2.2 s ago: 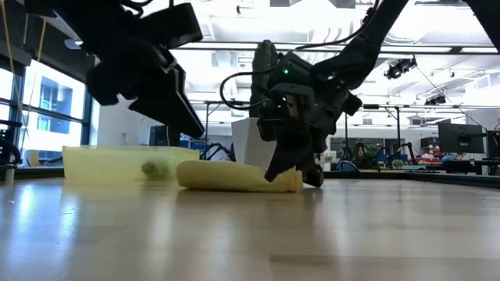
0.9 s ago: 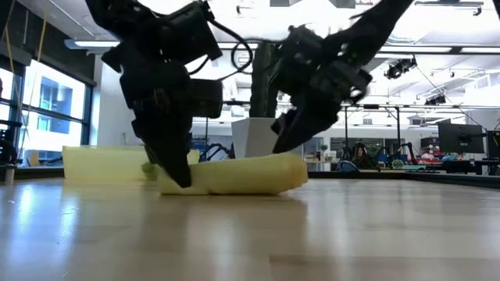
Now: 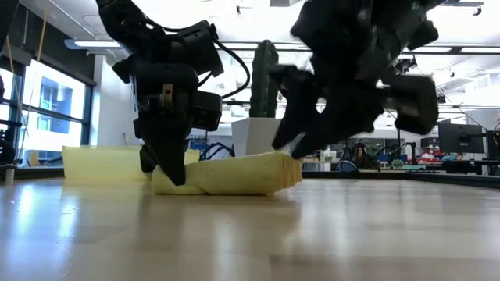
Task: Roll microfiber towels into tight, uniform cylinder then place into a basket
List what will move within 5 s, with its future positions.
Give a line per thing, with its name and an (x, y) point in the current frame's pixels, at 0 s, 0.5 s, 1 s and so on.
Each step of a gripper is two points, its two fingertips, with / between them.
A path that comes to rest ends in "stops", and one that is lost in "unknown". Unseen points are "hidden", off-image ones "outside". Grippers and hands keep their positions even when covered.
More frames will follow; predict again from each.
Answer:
robot's left gripper: (177, 178)/(177, 176) (177, 178)/(177, 176) (178, 177)/(178, 175) (186, 166)/(185, 160) (178, 145)/(172, 143) (187, 121)/(185, 124) (231, 112)/(228, 112) (233, 145)/(236, 145) (215, 172)/(219, 173) (215, 175)/(216, 175) (227, 166)/(228, 166)
robot's right gripper: (290, 150)/(274, 142) (278, 167)/(267, 159) (278, 192)/(262, 180) (274, 192)/(271, 190) (284, 196)/(283, 196) (285, 195)/(284, 196) (284, 194)/(282, 195) (283, 194)/(282, 195) (283, 194)/(281, 195) (286, 188)/(280, 189) (322, 128)/(315, 133)

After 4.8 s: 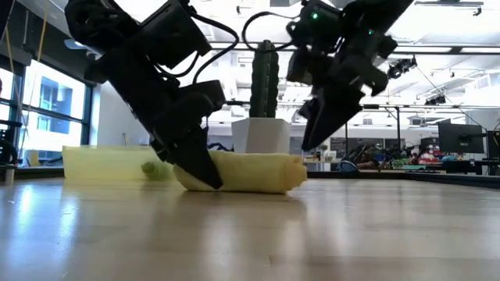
rolled yellow microfiber towel: (240, 172) (205, 159) (170, 147) (155, 151) (155, 160) (154, 158) (154, 147) (154, 158) (152, 155) (143, 162) (133, 170)
robot's left gripper: (220, 171)/(221, 171) (236, 134)/(237, 134) (158, 120)/(158, 121) (130, 145)/(131, 145) (141, 156)/(142, 157) (142, 165)/(148, 166) (151, 137)/(161, 141) (153, 150)/(164, 153) (158, 145)/(167, 148) (147, 137)/(155, 141) (162, 79)/(167, 78)
robot's right gripper: (310, 147)/(304, 151) (335, 126)/(330, 128) (352, 91)/(346, 95) (355, 79)/(350, 83) (354, 78)/(348, 82) (354, 78)/(349, 83) (360, 81)/(354, 86) (363, 83)/(357, 87) (363, 83)/(357, 87) (369, 86)/(363, 91) (366, 39)/(360, 45)

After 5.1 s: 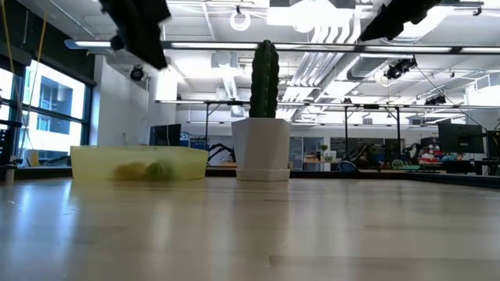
robot's left gripper: (161, 64)/(165, 63) (137, 5)/outside (114, 10)/(115, 3) (122, 67)/(124, 62) (153, 59)/(154, 51) (154, 62)/(155, 54) (138, 105)/(141, 99) (133, 117)/(135, 113) (136, 106)/(138, 101) (137, 91)/(141, 85) (120, 87)/(125, 82)
robot's right gripper: (366, 33)/(361, 40) (373, 52)/(369, 60) (368, 67)/(365, 76) (370, 80)/(366, 88) (374, 98)/(371, 105) (375, 99)/(371, 106) (375, 99)/(371, 106) (375, 101)/(372, 108) (379, 86)/(375, 94) (384, 73)/(381, 81) (380, 90)/(381, 96)

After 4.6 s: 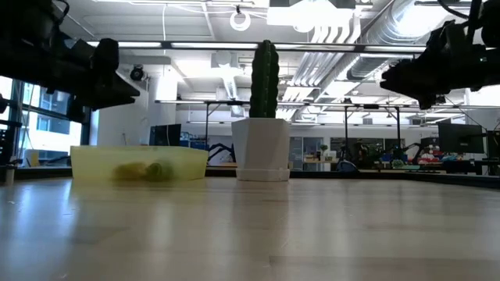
robot's left gripper: (135, 91)/(139, 85) (116, 85)/(122, 79) (111, 81)/(117, 75) stops
robot's right gripper: (382, 76)/(380, 84) (380, 91)/(382, 98) (382, 96)/(385, 102) stops

